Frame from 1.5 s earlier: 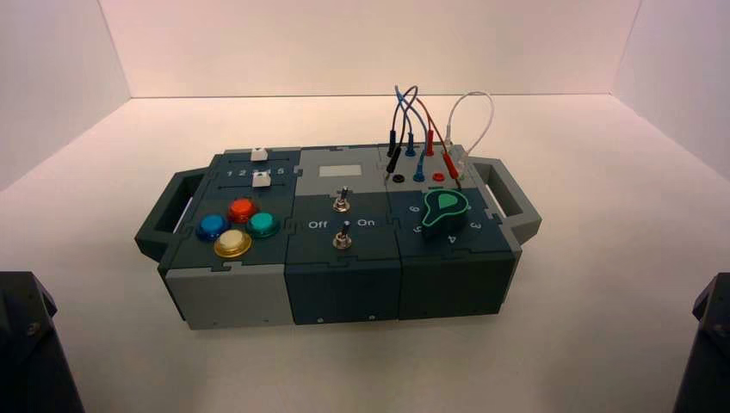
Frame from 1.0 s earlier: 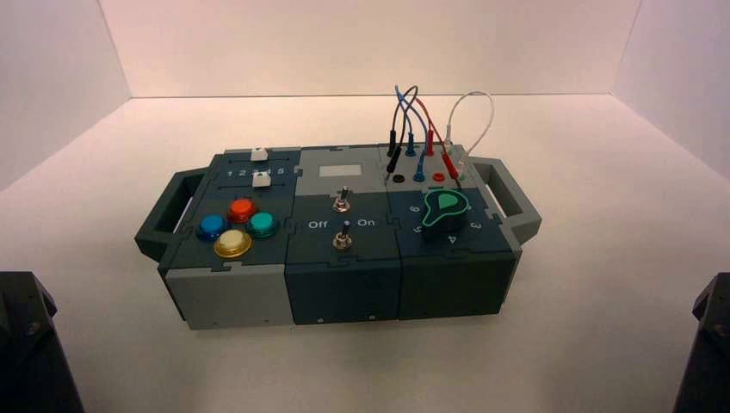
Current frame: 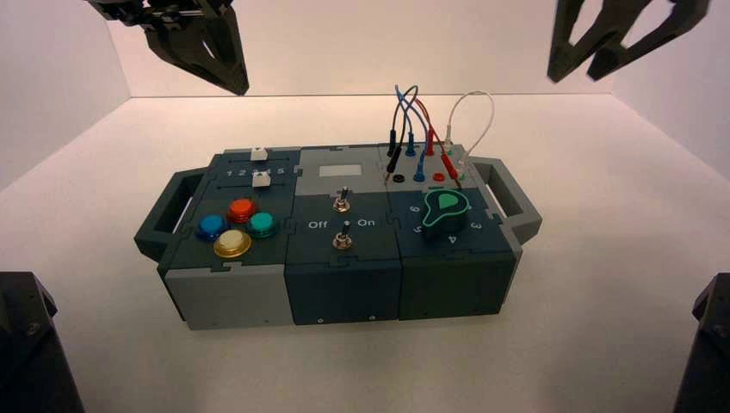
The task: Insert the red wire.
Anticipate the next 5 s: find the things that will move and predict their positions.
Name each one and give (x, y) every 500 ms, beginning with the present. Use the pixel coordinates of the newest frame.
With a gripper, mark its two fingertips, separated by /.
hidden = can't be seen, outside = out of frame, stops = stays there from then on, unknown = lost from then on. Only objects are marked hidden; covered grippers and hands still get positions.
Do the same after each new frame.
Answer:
robot's left gripper: (235, 83)/(235, 83) (233, 103)/(234, 103) (225, 104)/(226, 104) (219, 106)/(219, 106) (223, 117)/(223, 117) stops
robot's right gripper: (550, 62)/(635, 61) (488, 92)/(559, 76) (448, 145)/(506, 112) (420, 162)/(477, 127) (420, 178)/(472, 140) (414, 181)/(464, 142) (414, 187)/(460, 149) (418, 185)/(455, 153) (419, 180)/(455, 149) (426, 175)/(453, 152) (437, 161)/(437, 161)

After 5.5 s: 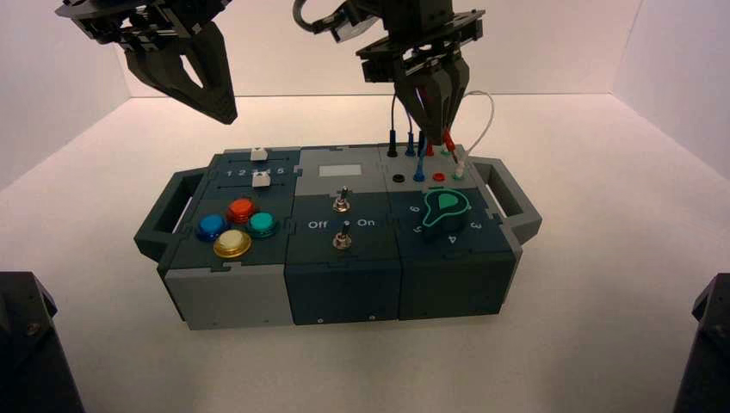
robot's left gripper: (222, 118)/(222, 118) (234, 87)/(234, 87) (251, 91)/(251, 91) (275, 102)/(275, 102) stops

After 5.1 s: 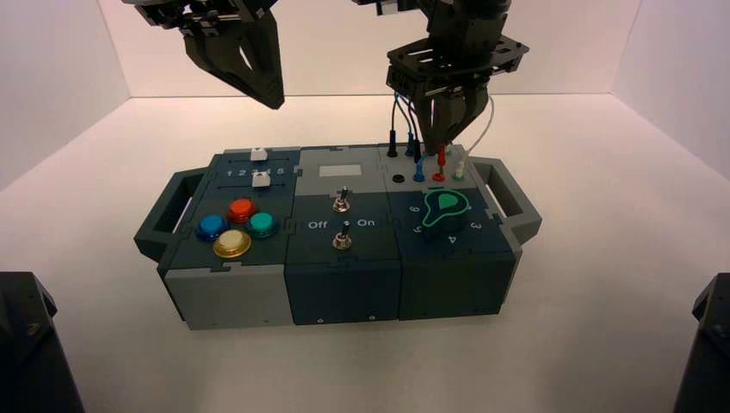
red wire: (437, 130) (437, 130) (436, 128) (435, 129) (433, 132) (436, 136) (437, 139) (439, 142) (440, 145) stops
robot's left gripper: (274, 100)/(274, 100) (274, 100)/(274, 100) (274, 100)/(274, 100) (274, 104)/(274, 104) (273, 104)/(273, 104) (270, 109)/(270, 109) (273, 116)/(273, 116) stops
robot's right gripper: (433, 145)/(433, 145) (434, 145)/(434, 145) (433, 142)/(433, 142) (432, 143)/(432, 143) (430, 147)/(430, 147) (432, 151)/(432, 151) (436, 157)/(436, 157) (441, 162)/(441, 162) (442, 166)/(442, 166) (440, 176)/(440, 176) (435, 177)/(447, 171)

